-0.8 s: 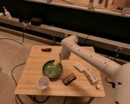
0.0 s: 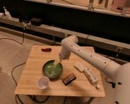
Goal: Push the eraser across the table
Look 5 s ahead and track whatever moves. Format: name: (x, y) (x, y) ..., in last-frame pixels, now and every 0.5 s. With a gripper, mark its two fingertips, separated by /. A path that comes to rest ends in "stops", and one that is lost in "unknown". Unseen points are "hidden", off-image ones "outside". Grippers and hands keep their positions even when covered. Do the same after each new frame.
robot's right gripper: (68, 61)/(57, 66) (68, 61)/(57, 66) (68, 61)/(57, 66) (68, 61)/(57, 66) (73, 66)/(69, 68) (75, 67)/(73, 68) (77, 71)/(74, 72) (81, 71)/(79, 71) (79, 71)/(77, 72) (77, 73)/(75, 75) (79, 76)/(76, 77)

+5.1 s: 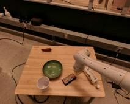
black and orange eraser: (69, 79) (69, 79) (69, 79) (69, 79) (69, 80) (68, 80) (68, 80) (68, 80) (67, 80) (66, 80) (64, 81)
robot's right gripper: (79, 76)/(77, 77) (80, 76)/(77, 77) (80, 76)/(78, 77) (78, 74)/(76, 75) (75, 74)/(73, 75) (74, 76)/(72, 77) (76, 75)/(74, 76) (79, 75)/(77, 76) (77, 77)/(74, 77) (76, 78)/(73, 78) (73, 77)/(70, 78)

